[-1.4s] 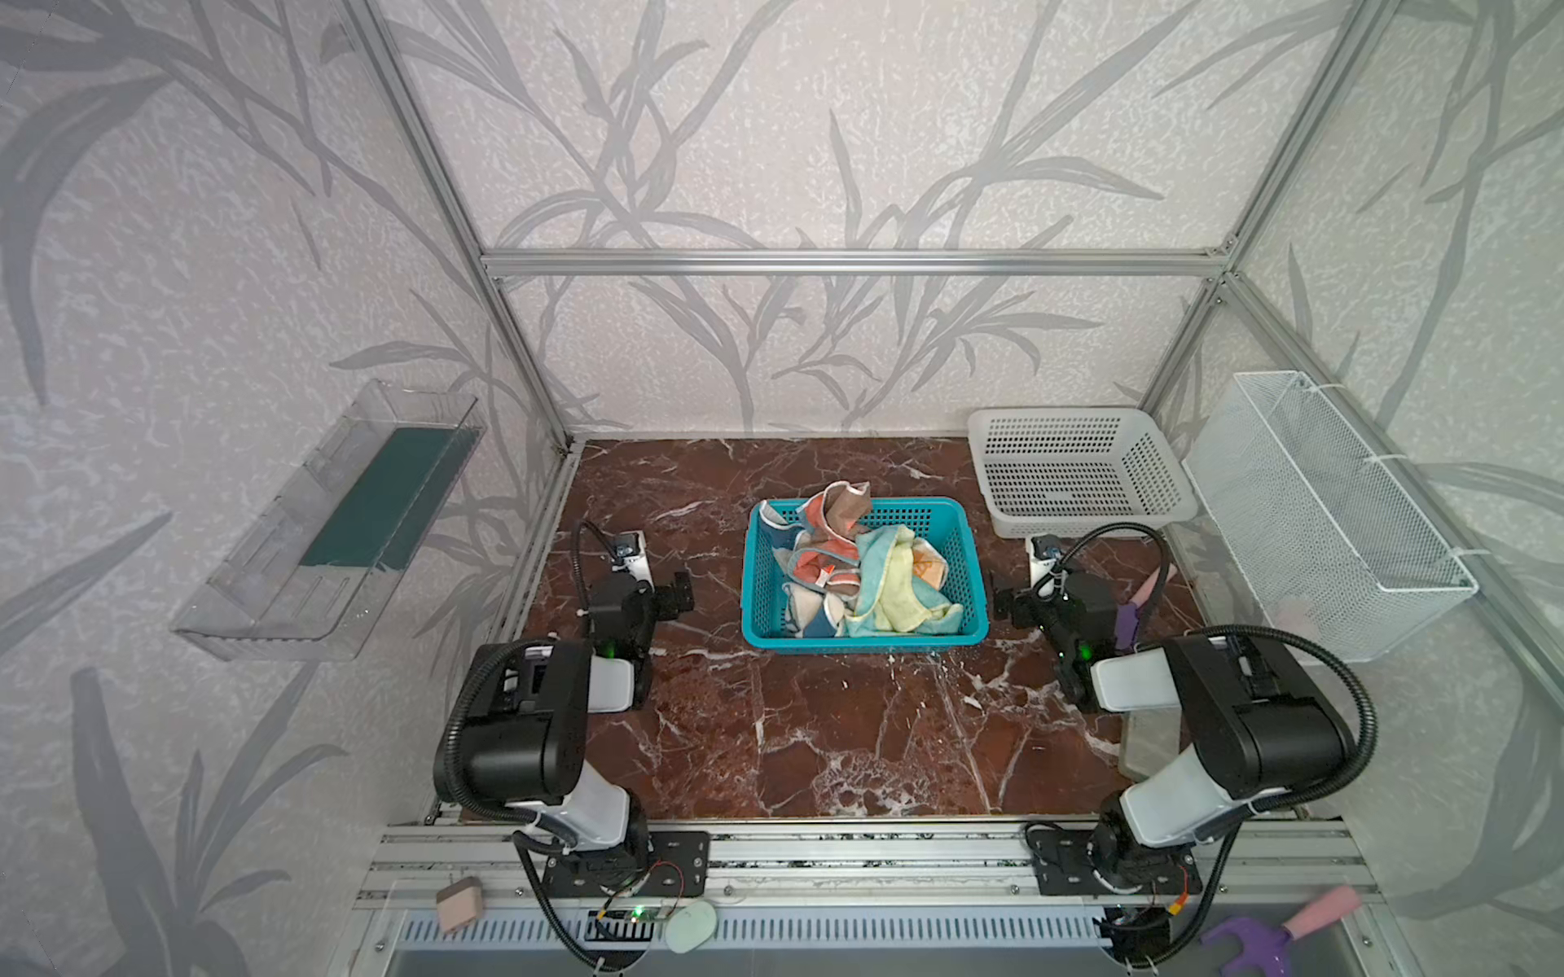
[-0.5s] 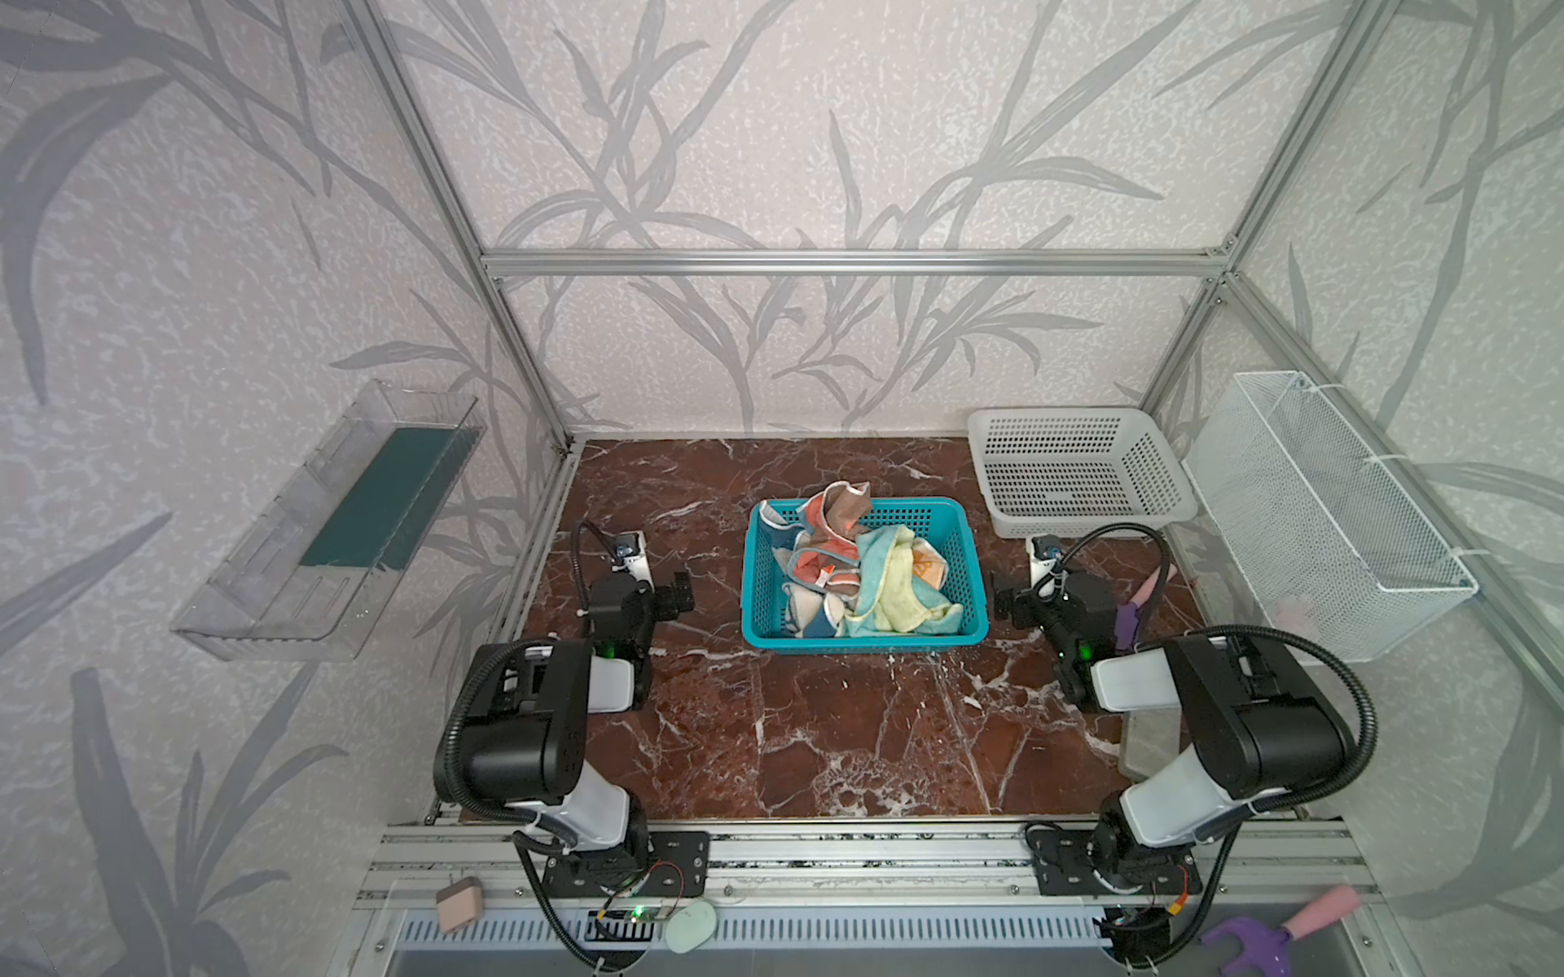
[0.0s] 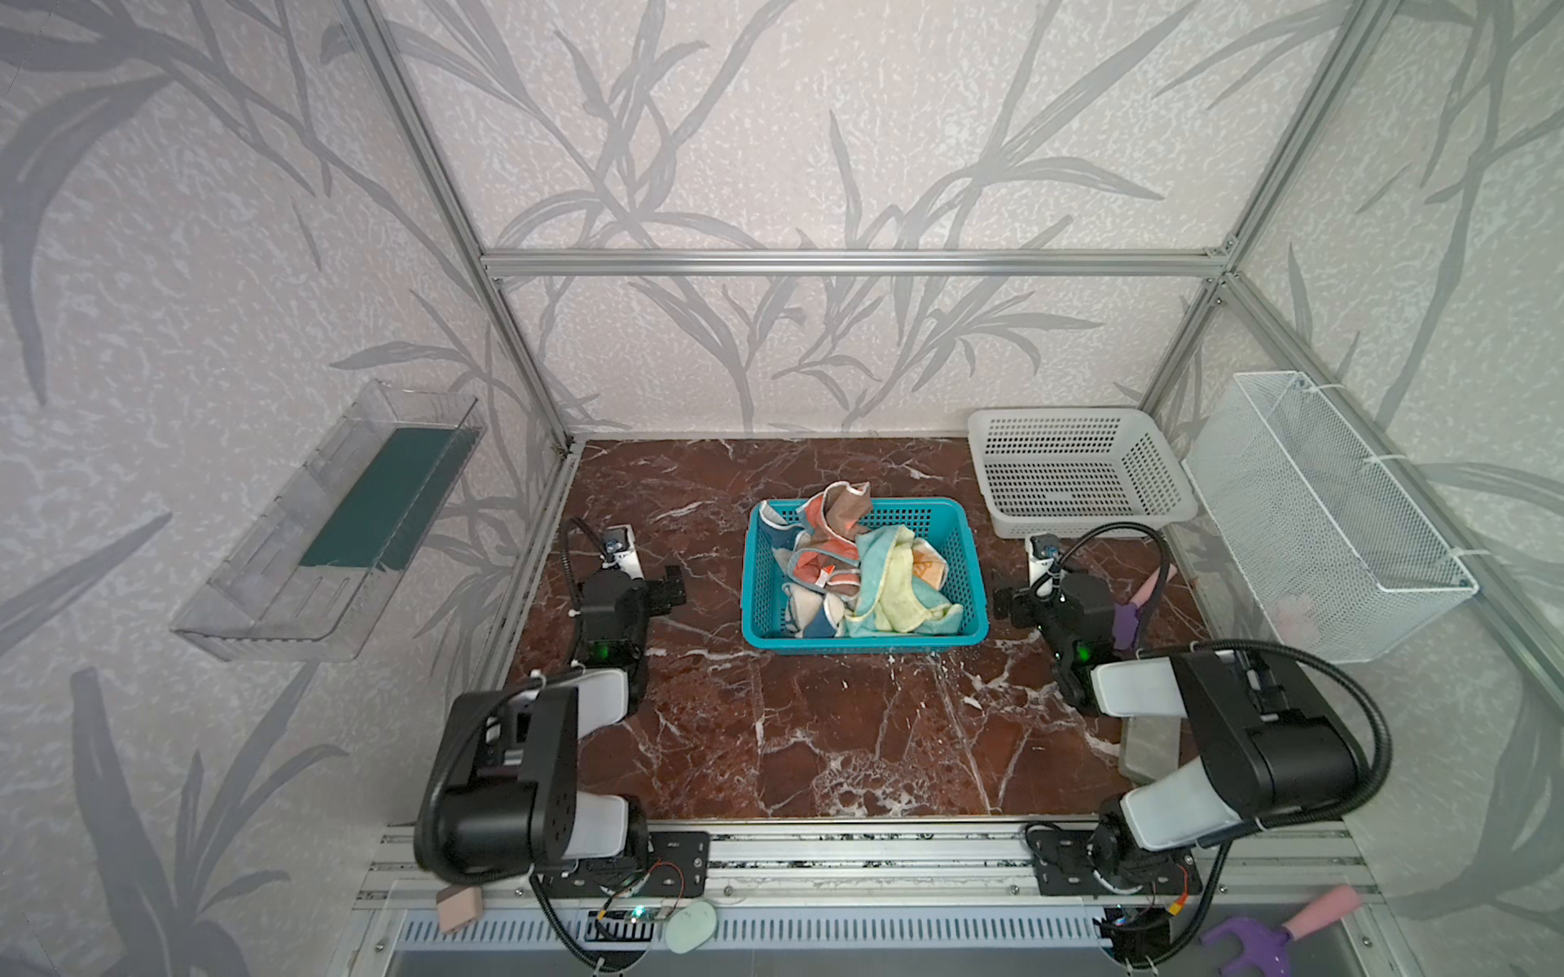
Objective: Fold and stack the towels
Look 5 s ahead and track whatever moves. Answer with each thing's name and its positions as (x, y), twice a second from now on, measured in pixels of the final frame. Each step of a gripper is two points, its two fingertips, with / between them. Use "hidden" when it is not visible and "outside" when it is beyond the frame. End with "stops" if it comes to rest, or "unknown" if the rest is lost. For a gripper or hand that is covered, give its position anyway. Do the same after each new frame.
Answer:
yellow and teal hippo towel: (894, 586) (836, 570) (777, 555) (701, 541) (654, 534) (647, 517) (687, 520) (786, 565) (808, 591) (792, 591) (880, 576)
teal plastic basket: (863, 574) (805, 553) (747, 532) (671, 518) (626, 513) stops
orange and blue patterned towels: (833, 559) (780, 536) (726, 513) (656, 503) (613, 501) (613, 501) hidden (613, 501) stops
robot's left gripper: (611, 562)/(671, 555) (797, 480)/(835, 485) (832, 582)/(870, 587) (656, 536)/(698, 540) (631, 492)/(676, 493) (641, 494)/(641, 494) (700, 356)/(701, 356) (884, 514)/(886, 515) (834, 559)/(862, 562) (821, 585)/(848, 584) (839, 631)/(859, 629)
robot's right gripper: (994, 571)/(1051, 561) (981, 506)/(1032, 500) (971, 548)/(1020, 549) (965, 550)/(1012, 550) (884, 583)/(922, 574) (874, 576)/(900, 568) (893, 544)/(919, 539) (966, 547)/(994, 547) (918, 618)/(950, 617) (850, 629)/(885, 620) (959, 568)/(960, 568)

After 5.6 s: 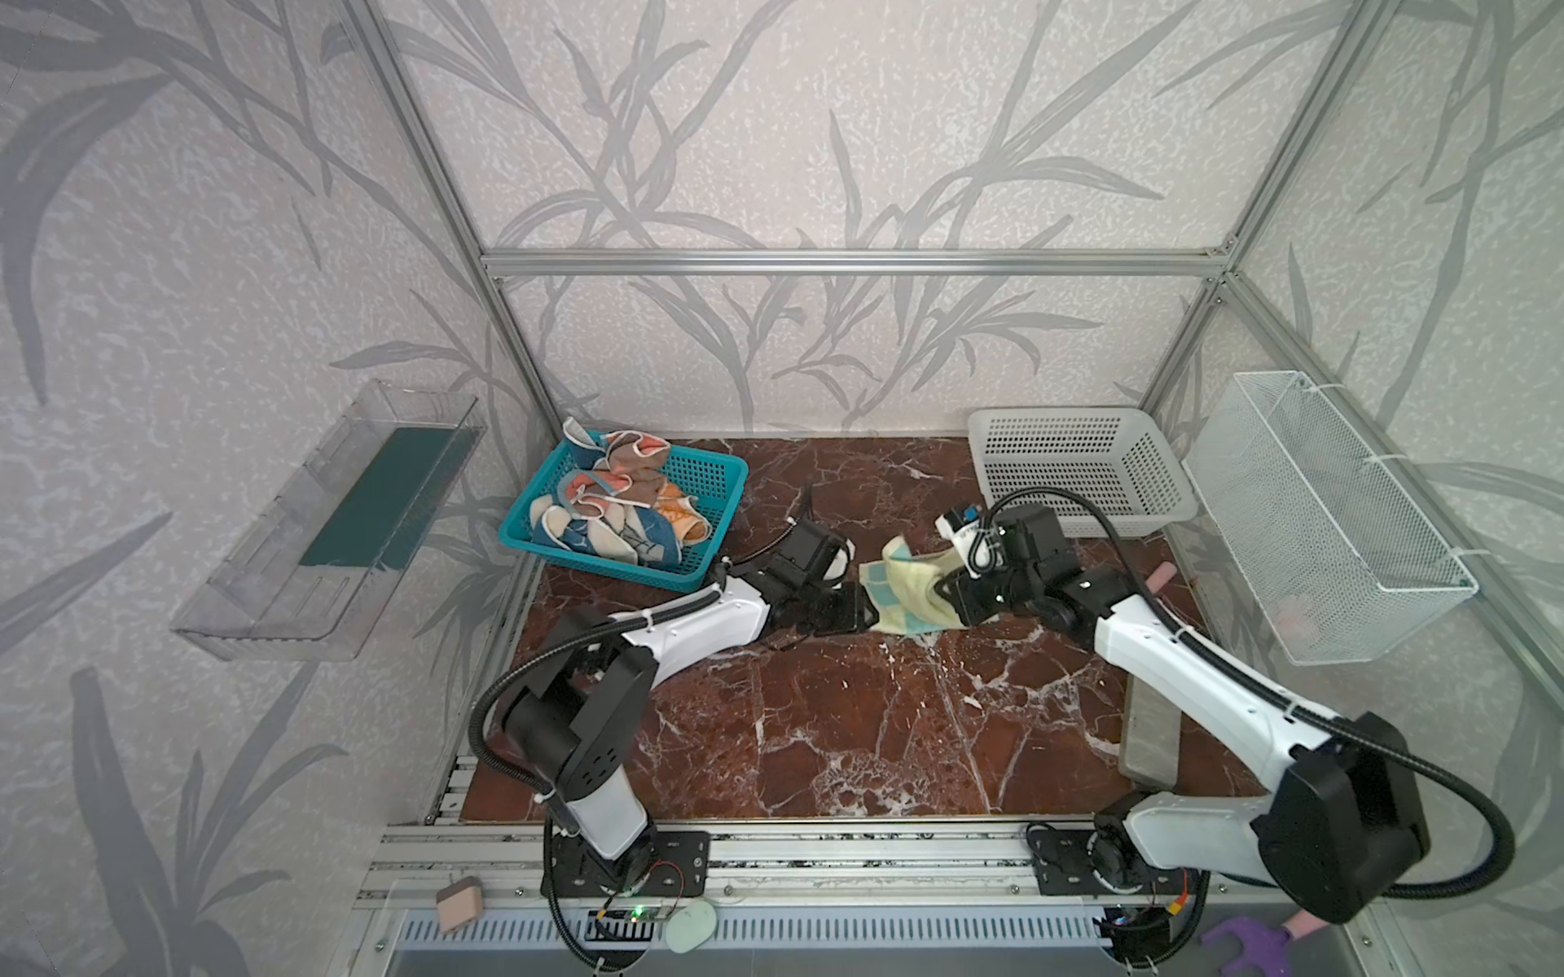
yellow and teal hippo towel: (911, 591) (914, 603) (910, 604) (909, 603) (905, 595) (908, 567) (935, 568) (868, 594) (850, 600) (851, 617) (853, 625)
robot's left gripper: (856, 620)/(878, 618) (831, 612)/(856, 610) (840, 614)/(869, 618) (845, 602)/(868, 592) (861, 590)/(861, 590) (834, 487)/(834, 487) (835, 435)/(835, 435) (805, 441)/(805, 441) (797, 479)/(797, 479) (789, 578)/(789, 578) (770, 586)/(792, 580)
robot's right gripper: (934, 589)/(941, 585) (937, 640)/(961, 629) (910, 657)/(937, 653) (897, 672)/(928, 665) (925, 666)/(926, 666) (984, 544)/(985, 543) (1068, 449)/(1069, 448) (958, 459)/(959, 458) (916, 480)/(917, 480) (914, 587)/(915, 587) (911, 584)/(929, 576)

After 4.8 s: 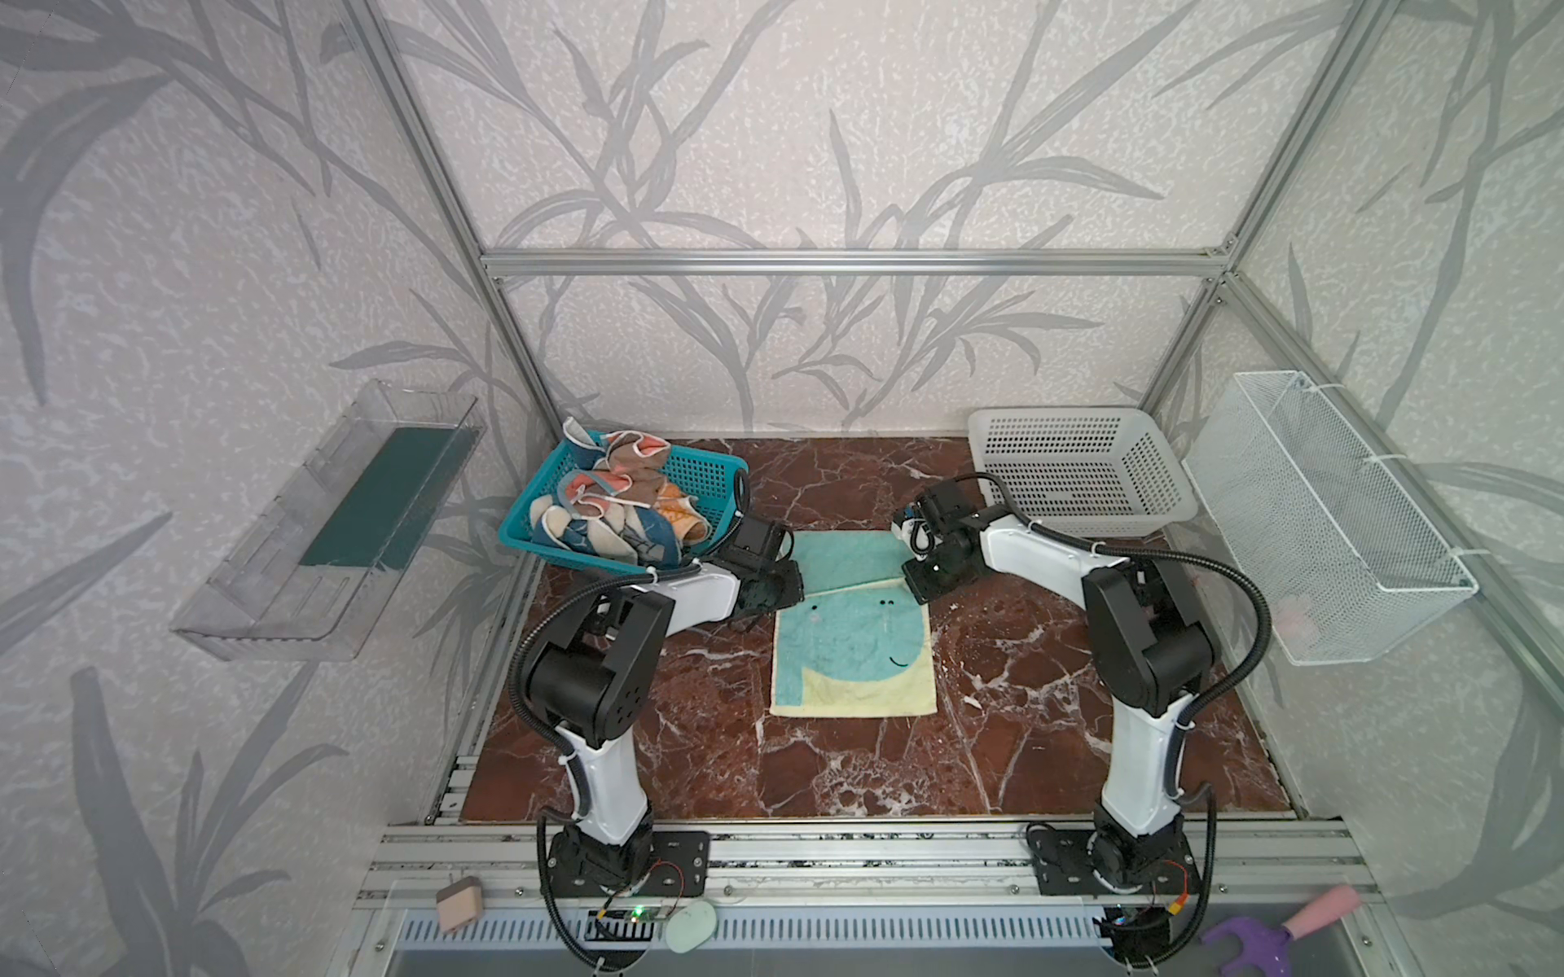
robot's right gripper: (915, 589)/(917, 588) (926, 579)/(949, 572) (920, 601)/(937, 602) (916, 602)/(929, 602) (916, 591)/(916, 591) (918, 587)/(926, 586) (904, 595)/(923, 594) (902, 594)/(917, 594) (901, 594)/(915, 594) (909, 589)/(910, 589) (919, 566)/(924, 566)

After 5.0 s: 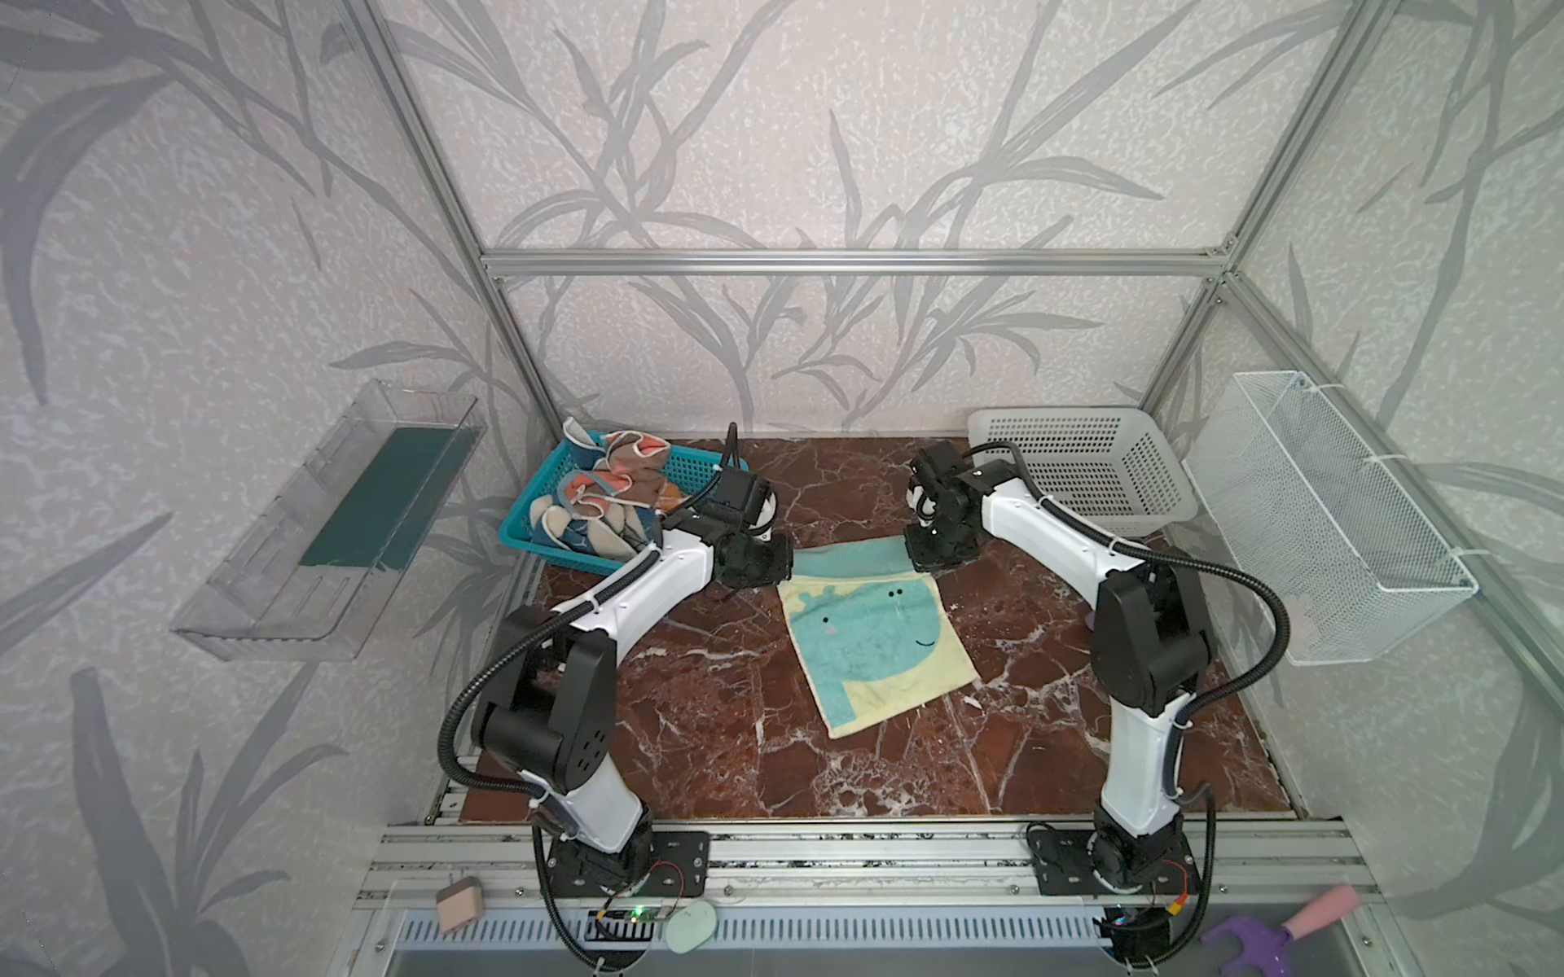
yellow and teal hippo towel: (872, 633) (875, 637) (879, 640) (873, 614) (872, 587) (872, 567) (875, 608) (875, 613) (877, 621) (879, 629) (882, 645)
robot's left gripper: (788, 572)/(788, 572) (797, 604)/(797, 604) (813, 626)/(813, 626) (808, 594)/(808, 594) (812, 493)/(812, 493) (801, 456)/(801, 456) (804, 566)/(805, 566) (800, 604)/(800, 603) (798, 664)/(798, 664) (801, 640)/(801, 640) (806, 698)/(806, 698)
robot's right gripper: (919, 566)/(924, 566) (927, 601)/(927, 601) (934, 608)/(935, 608) (932, 603)/(933, 603) (948, 488)/(949, 488) (930, 431)/(931, 431) (956, 559)/(956, 559) (952, 607)/(953, 607) (955, 668)/(956, 668) (959, 643)/(959, 643) (967, 691)/(968, 691)

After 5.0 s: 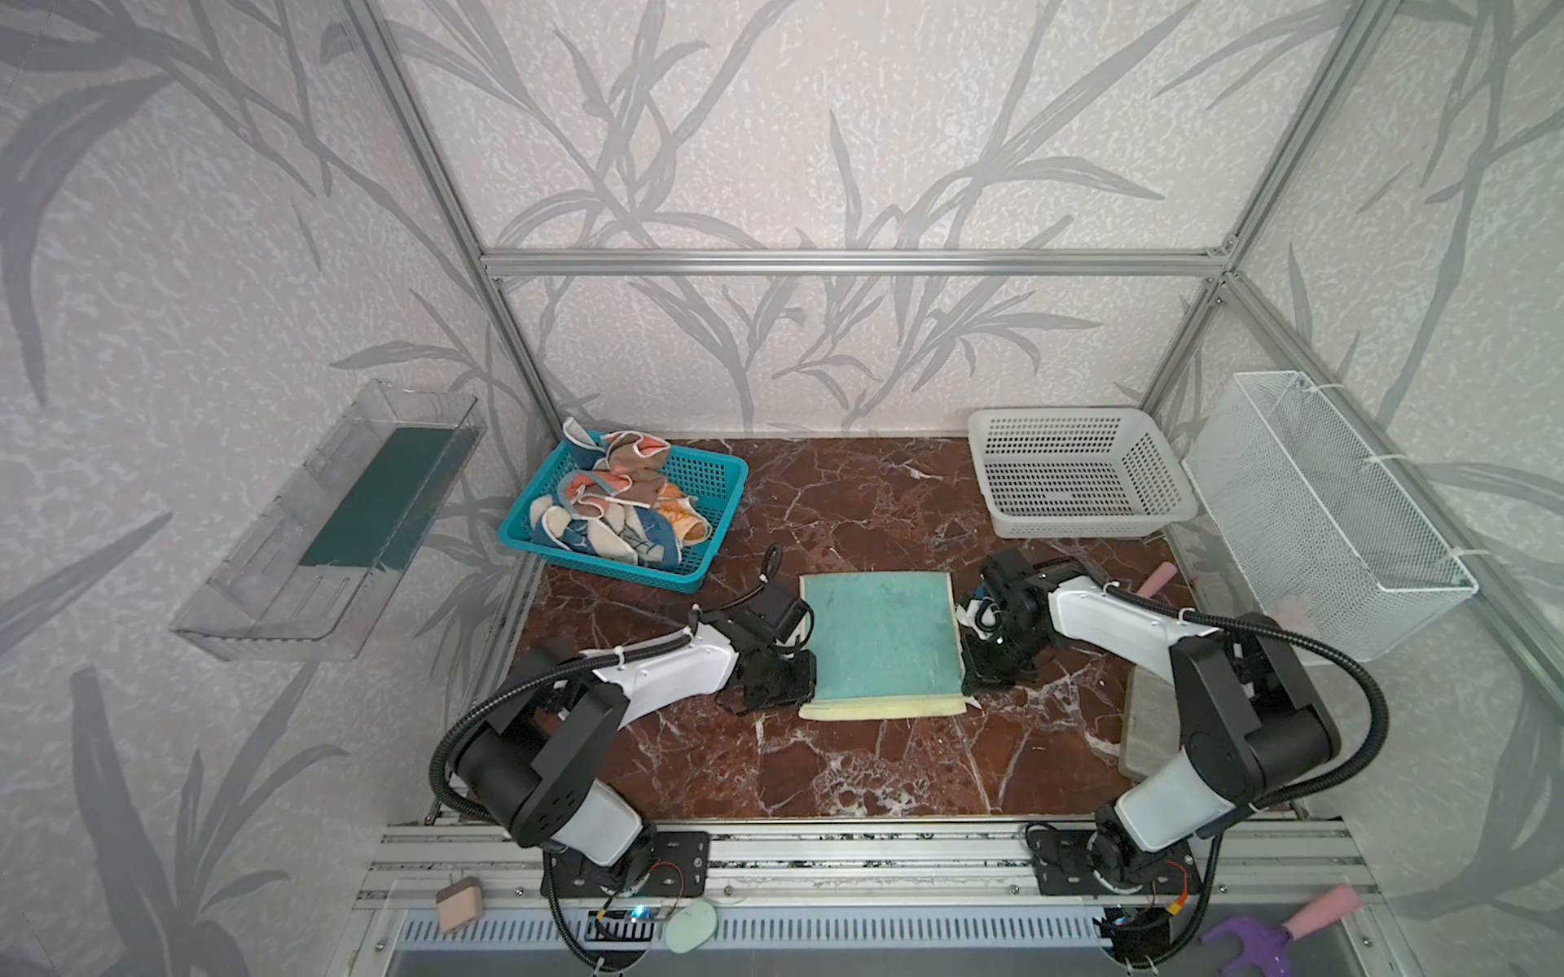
robot's left gripper: (806, 698)/(806, 698) (808, 674)/(808, 674) (802, 709)/(802, 709) (772, 713)/(792, 710) (803, 714)/(815, 714) (807, 619)/(834, 616) (790, 596)/(815, 591) (798, 596)/(811, 592) (804, 586)/(804, 586) (801, 599)/(802, 599) (800, 600)/(801, 600)
robot's right gripper: (967, 691)/(968, 691) (973, 677)/(973, 677) (967, 714)/(967, 714) (976, 701)/(1000, 702) (933, 700)/(934, 700) (943, 584)/(951, 585) (945, 590)/(961, 592) (940, 600)/(942, 601) (935, 588)/(935, 588) (945, 592)/(945, 592) (946, 597)/(946, 597)

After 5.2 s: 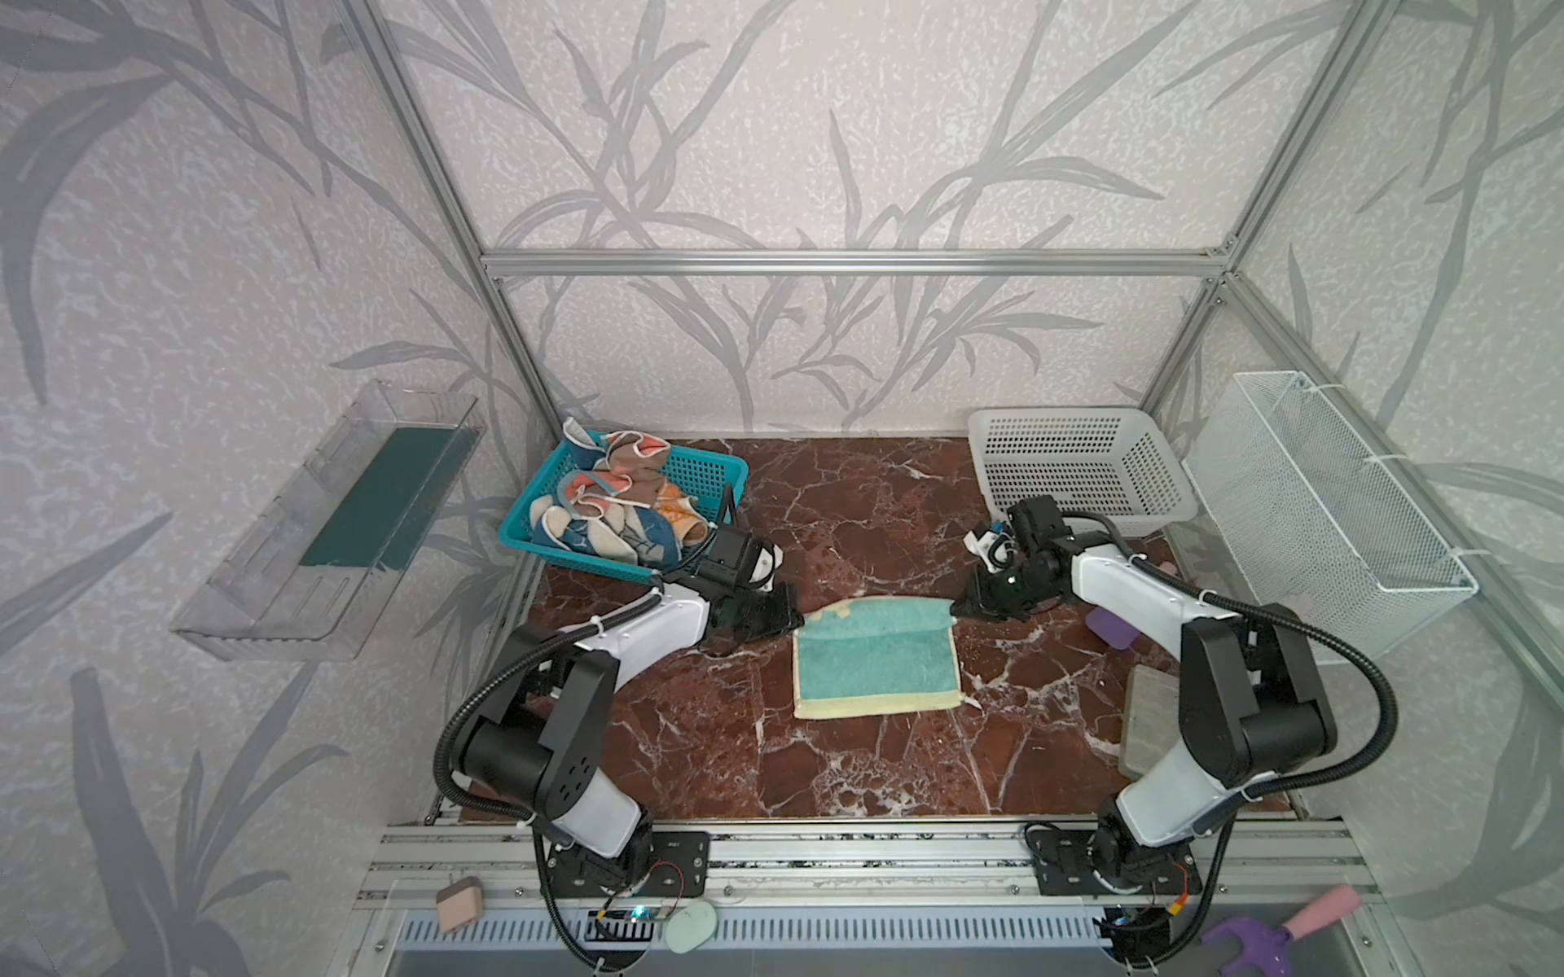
yellow and teal hippo towel: (877, 657) (882, 662) (884, 672) (889, 672) (888, 675) (880, 677) (880, 677) (882, 675) (897, 647) (958, 523) (972, 462)
robot's left gripper: (804, 622)/(804, 622) (811, 649)/(811, 649) (808, 673)/(808, 673) (811, 683)/(811, 683) (798, 696)/(803, 695) (796, 651)/(808, 650) (905, 684)/(915, 685) (878, 682)/(895, 681) (838, 667)/(850, 665) (819, 635)/(832, 633) (820, 644)/(834, 642)
robot's right gripper: (952, 612)/(952, 612) (959, 645)/(959, 645) (971, 664)/(972, 664) (971, 678)/(972, 678) (976, 701)/(982, 703) (963, 686)/(1002, 700) (943, 682)/(981, 700) (922, 674)/(924, 674) (938, 651)/(940, 651) (981, 489)/(983, 489) (1015, 478)/(1016, 478)

